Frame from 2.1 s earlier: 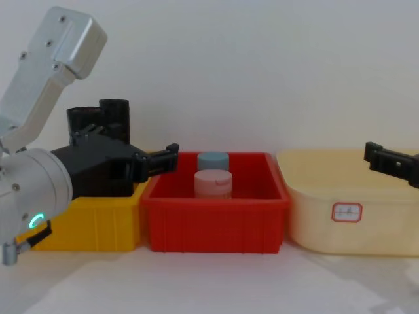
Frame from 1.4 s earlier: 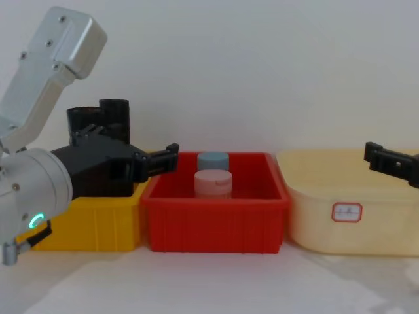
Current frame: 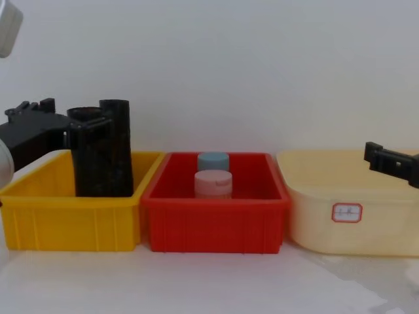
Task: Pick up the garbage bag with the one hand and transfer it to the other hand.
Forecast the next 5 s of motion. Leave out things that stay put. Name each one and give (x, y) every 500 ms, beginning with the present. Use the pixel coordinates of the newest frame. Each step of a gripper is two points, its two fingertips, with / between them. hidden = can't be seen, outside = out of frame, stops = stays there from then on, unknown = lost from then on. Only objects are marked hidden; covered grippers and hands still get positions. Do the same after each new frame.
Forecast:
black garbage bag roll: (90, 167) (90, 167) (90, 167) (90, 166) (100, 158) (120, 118) (165, 70) (227, 53) (291, 59) (333, 73) (346, 80)
robot's left gripper: (56, 101)/(112, 115) (55, 102)/(109, 111) (60, 104)/(111, 111) (76, 114)/(119, 118) (97, 117)/(122, 119) (117, 73)/(141, 76) (165, 13)/(190, 18) outside outside/(328, 1) (346, 16)/(372, 15) (356, 23)/(383, 21)

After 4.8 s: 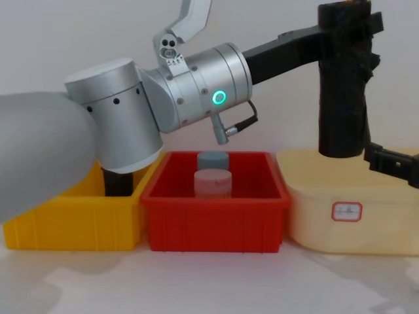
black garbage bag roll: (344, 79) (347, 81) (350, 83) (351, 84) (349, 84) (347, 84) (349, 81) (372, 74) (410, 82) (418, 136) (418, 175)
robot's left gripper: (354, 21)/(380, 19) (358, 24)/(385, 22) (360, 25)/(387, 23) (360, 26)/(387, 23) (360, 25)/(387, 23) (360, 25)/(387, 23) (359, 25)/(389, 23) (348, 27)/(400, 22) (348, 27)/(400, 22) (348, 27)/(400, 22) (319, 15)/(370, 12)
robot's right gripper: (363, 148)/outside (355, 143)/(414, 133) (331, 135)/(387, 123) (312, 130)/(366, 118) (297, 122)/(348, 109) (300, 121)/(330, 113) (306, 114)/(331, 108) (324, 107)/(350, 102) (370, 109)/(395, 106) (389, 126)/outside (373, 111)/outside

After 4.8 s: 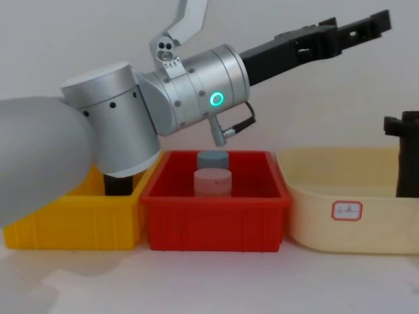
pink-lidded toothpick jar: (213, 199) (213, 199) (213, 199) (213, 199) (213, 199) (213, 199) (213, 199) (214, 198) (216, 196) (218, 193) (245, 173)
robot's left gripper: (338, 22)/(390, 18) (284, 3)/(334, 0) outside outside outside outside stops
robot's right gripper: (382, 122)/outside (358, 89)/(410, 82) (327, 67)/(378, 60) (274, 91)/(322, 82) (220, 117)/(267, 106) (186, 142)/(232, 126) (178, 165)/(222, 145) (187, 174)/(229, 153) (186, 184)/(227, 162) (192, 184)/(220, 169) (202, 155)/(230, 142)

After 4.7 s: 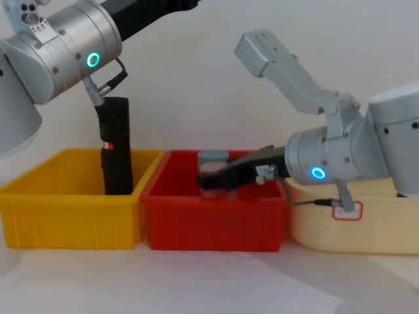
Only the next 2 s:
pink-lidded toothpick jar: (219, 192) (262, 160) (305, 129) (335, 159) (340, 187)
robot's right gripper: (195, 178)/(223, 163) (213, 130)/(242, 118) (280, 89)/(311, 79) (316, 118)/(351, 104) (322, 125)/(366, 109)

